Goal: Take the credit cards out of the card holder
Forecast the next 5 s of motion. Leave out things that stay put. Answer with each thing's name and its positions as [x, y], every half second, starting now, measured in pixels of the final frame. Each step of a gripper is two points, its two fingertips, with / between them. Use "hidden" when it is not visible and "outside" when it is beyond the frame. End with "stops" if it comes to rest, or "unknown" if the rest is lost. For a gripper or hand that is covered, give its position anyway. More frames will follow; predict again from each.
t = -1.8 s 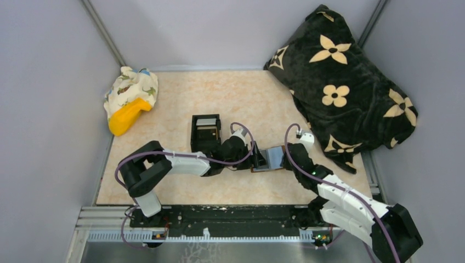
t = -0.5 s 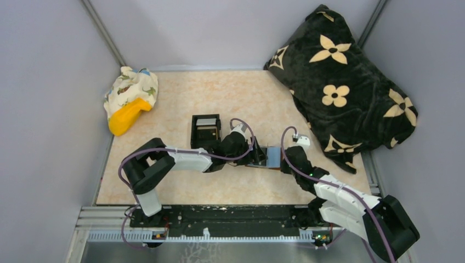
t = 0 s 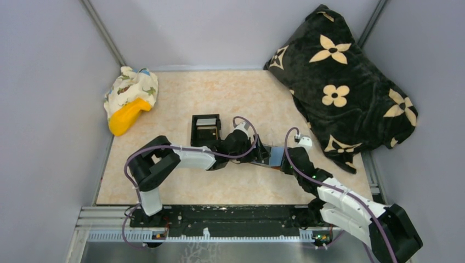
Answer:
robot's right gripper: [281, 162]/[285, 163] [281, 164]/[285, 164] [282, 164]/[286, 165] [289, 153]/[292, 154] [283, 155]/[286, 156] [271, 155]/[278, 156] [269, 158]/[276, 159] stops

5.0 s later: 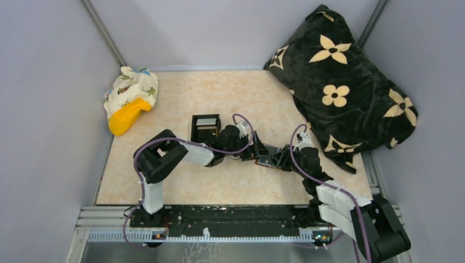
robot's left gripper: [260, 156]/[271, 153] [260, 156]/[271, 153] [261, 156]/[271, 153] [261, 157]/[271, 153] [260, 156]/[271, 153] [263, 155]/[275, 154] [261, 157]/[273, 156] [261, 157]/[272, 156] [260, 157]/[272, 156] [259, 157]/[270, 157] [251, 146]/[264, 146]

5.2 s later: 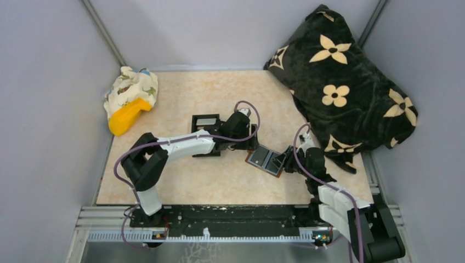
robot's left gripper: [245, 145]/[259, 146] [250, 138]/[265, 142] [257, 149]/[271, 154] stops
robot's right gripper: [271, 160]/[275, 160] [274, 158]/[280, 159] [279, 162]/[285, 164] [279, 162]/[285, 165] [279, 162]/[285, 165] [279, 162]/[285, 165] [279, 162]/[285, 164] [279, 162]/[285, 164] [279, 162]/[284, 164] [274, 161]/[279, 162] [265, 162]/[270, 163]

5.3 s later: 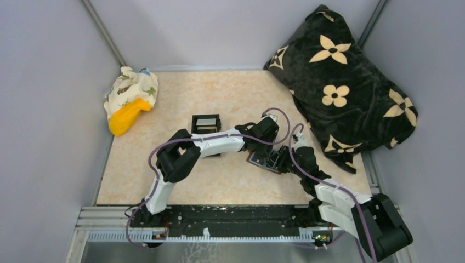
robot's right gripper: [265, 160]/[269, 161] [261, 161]/[266, 162] [261, 159]/[265, 160] [259, 157]/[262, 158] [259, 156]/[262, 157] [258, 156]/[260, 157] stops

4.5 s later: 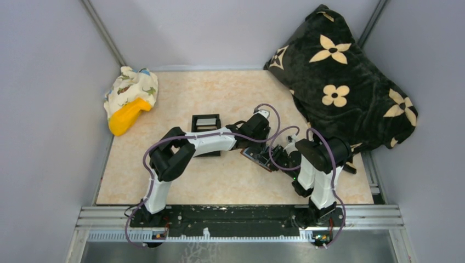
robot's left gripper: [255, 143]/[266, 147] [255, 143]/[266, 147] [256, 143]/[266, 147] [257, 145]/[270, 148] [255, 144]/[264, 146] [246, 147]/[259, 150] [238, 151]/[251, 154] [239, 153]/[246, 155] [239, 159]/[240, 159] [242, 156]/[243, 156] [243, 156]/[243, 156]
robot's right gripper: [255, 156]/[256, 157] [257, 157]/[257, 157] [258, 158]/[258, 158] [258, 157]/[258, 157] [259, 150]/[261, 151] [271, 152]/[274, 154] [263, 155]/[267, 157] [259, 155]/[263, 155] [254, 152]/[258, 153] [253, 154]/[257, 154] [257, 153]/[261, 153]

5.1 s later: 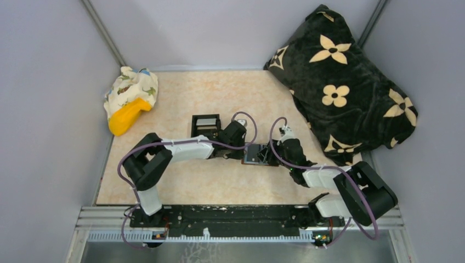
black credit card: [253, 153] [253, 153] [253, 152] [253, 152] [253, 151] [254, 152] [255, 152] [257, 152] [260, 154] [263, 155] [267, 154]
robot's right gripper: [257, 154]/[262, 155] [253, 154]/[261, 155] [252, 154]/[259, 154] [251, 152]/[257, 153] [250, 151]/[254, 152] [249, 156]/[252, 156] [250, 159]/[254, 159] [253, 159]/[257, 159] [257, 160]/[260, 160] [261, 160]/[262, 160] [265, 162]/[265, 162]

